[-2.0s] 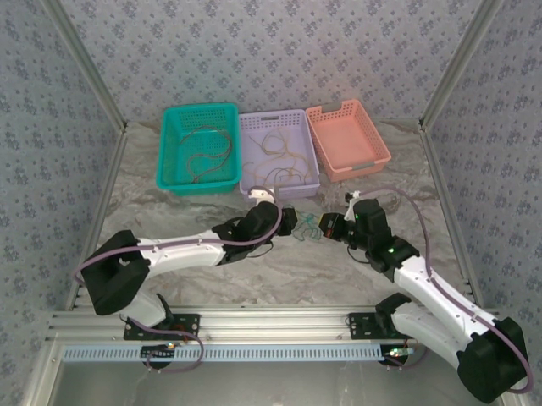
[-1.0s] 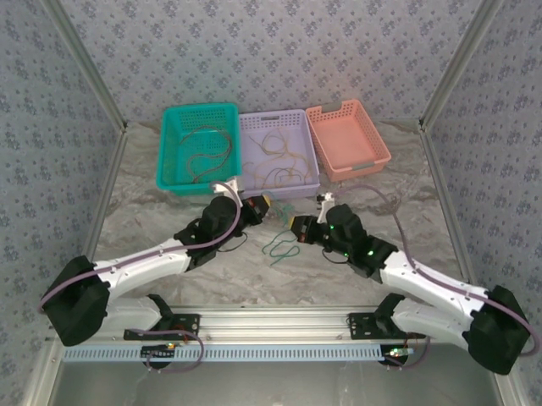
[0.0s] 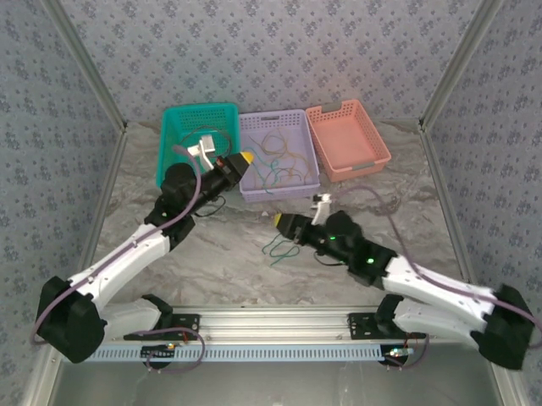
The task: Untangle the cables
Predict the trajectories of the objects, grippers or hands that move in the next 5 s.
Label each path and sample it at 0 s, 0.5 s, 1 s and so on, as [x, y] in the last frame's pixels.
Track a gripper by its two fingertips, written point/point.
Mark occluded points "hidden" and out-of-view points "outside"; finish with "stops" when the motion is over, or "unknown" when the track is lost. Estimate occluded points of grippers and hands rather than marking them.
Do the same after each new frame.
green cable: [270, 173] [272, 183] [273, 186] [279, 188] [281, 198] [284, 203] [276, 203] [272, 209] [270, 208] [271, 188] [271, 172]
robot's left gripper: [251, 156]/[251, 156] [264, 165]/[264, 165] [266, 171]/[266, 171] [272, 174]/[272, 174] [276, 197]/[276, 197] [288, 214]/[288, 214] [277, 218]/[277, 218] [267, 226]/[267, 226] [262, 224]/[262, 224] [269, 196]/[269, 196] [270, 190]/[270, 190]
robot's right gripper: [276, 217]/[285, 219] [291, 205]/[297, 200] [276, 205]/[279, 200] [279, 194]/[279, 194] [291, 176]/[291, 175] [290, 151]/[290, 151] [299, 147]/[299, 146] [297, 155]/[297, 155] [321, 155]/[347, 125] [273, 208]/[290, 203] [270, 197]/[286, 196]

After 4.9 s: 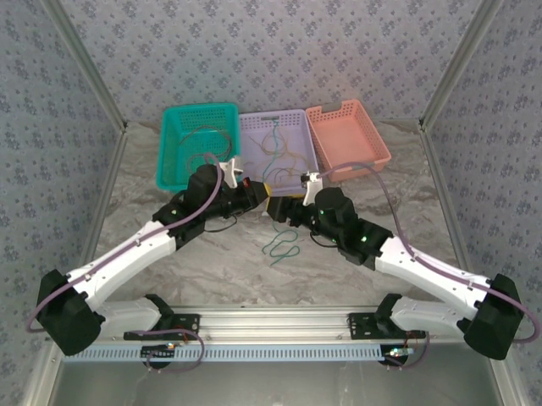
green cable: [271, 173] [274, 182] [278, 188] [283, 185] [288, 183] [296, 181] [323, 166] [356, 141] [354, 156] [362, 173] [360, 174]
pink plastic basket: [347, 140] [347, 140] [347, 140] [347, 140] [347, 140] [347, 140] [347, 140] [347, 140] [352, 145] [363, 161] [367, 168]
robot's left gripper: [270, 191]/[270, 191] [272, 198]/[272, 198] [277, 204]/[277, 204] [273, 219]/[287, 216] [278, 239]/[286, 238] [281, 237]/[281, 237] [267, 242]/[287, 243] [250, 232]/[269, 234] [244, 230]/[262, 231] [248, 230]/[264, 231] [256, 233]/[274, 234]
robot's right gripper: [269, 198]/[285, 197] [284, 184]/[300, 184] [273, 167]/[274, 167] [282, 161]/[283, 161] [287, 158]/[288, 158] [298, 155]/[298, 155] [342, 132]/[343, 133] [362, 109]/[362, 109] [354, 136]/[354, 137] [368, 171]/[368, 172] [367, 146]/[368, 146]

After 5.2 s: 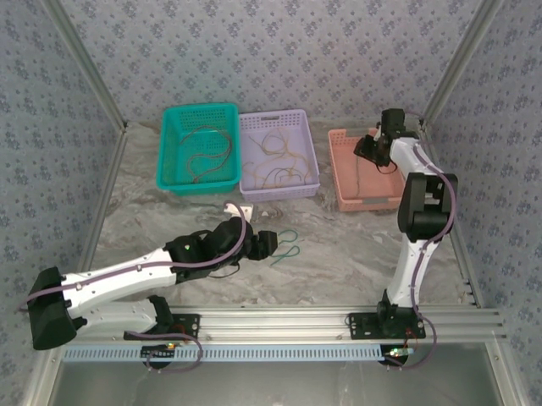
green cable: [283, 247] [283, 247] [283, 247] [283, 247] [283, 247] [283, 247] [278, 228] [275, 207] [275, 197] [275, 192] [274, 188]
robot's left gripper: [256, 235]/[274, 237] [245, 240]/[261, 239] [249, 262]/[267, 258] [255, 255]/[268, 248] [263, 253]/[268, 251] [269, 250]/[269, 250] [261, 232]/[261, 232] [251, 215]/[251, 215] [252, 203]/[252, 203] stops
robot's right gripper: [359, 152]/[370, 157] [364, 153]/[376, 158] [303, 245]/[316, 246] [299, 247]/[312, 248] [298, 249]/[311, 251] [299, 248]/[306, 249] [306, 236]/[307, 236] [287, 234]/[303, 238] [262, 216]/[274, 218] [262, 212]/[270, 214] [268, 206]/[276, 208]

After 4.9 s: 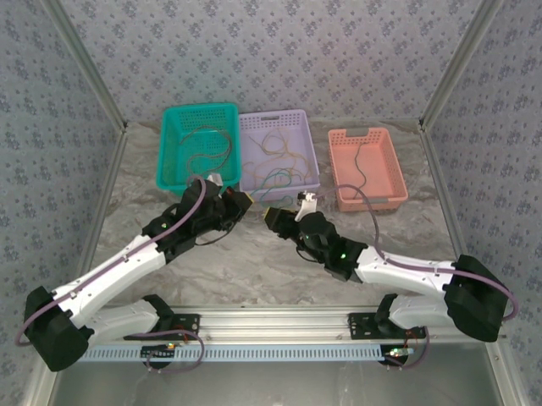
green cable: [275, 188] [271, 189] [266, 189] [245, 196] [241, 201] [238, 205] [249, 207] [281, 208] [319, 199] [366, 159] [376, 137]
robot's left gripper: [251, 201]/[251, 201] [245, 195]/[245, 195] [209, 170]/[209, 170] [169, 157]/[169, 157] [177, 156]/[177, 156] [193, 163]/[193, 163] [214, 168]/[214, 168] [238, 189]/[238, 189] [218, 180]/[240, 199] [239, 208]/[259, 220] [269, 231]/[290, 246]
robot's right gripper: [268, 209]/[277, 210] [277, 209]/[278, 209] [303, 228]/[303, 227] [308, 240]/[309, 240] [303, 247]/[304, 247] [299, 233]/[315, 220] [243, 196]/[255, 183] [272, 184]/[273, 183] [308, 181]/[309, 180] [381, 125]/[382, 125] [395, 109]/[396, 109]

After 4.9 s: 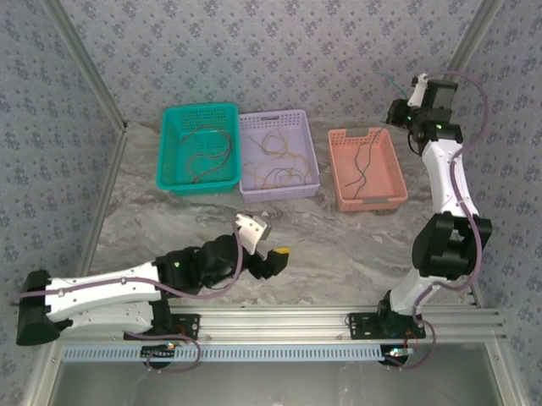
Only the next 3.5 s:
green cable: [377, 134] [374, 149] [372, 161] [360, 166] [358, 166] [356, 167] [354, 164] [353, 157]
robot's left gripper: [266, 232]/[287, 248] [271, 226]/[294, 241] [271, 225]/[293, 240] [272, 223]/[294, 238] [257, 218]/[282, 229] [184, 215]/[215, 211] [132, 227]/[166, 217] [135, 218]/[165, 209]
robot's right gripper: [394, 107]/[395, 107] [389, 126]/[390, 127] [376, 156]/[377, 157] [367, 163]/[376, 167] [371, 142]/[387, 147] [371, 189]/[402, 200] [375, 204]/[406, 211] [371, 189]/[400, 194]

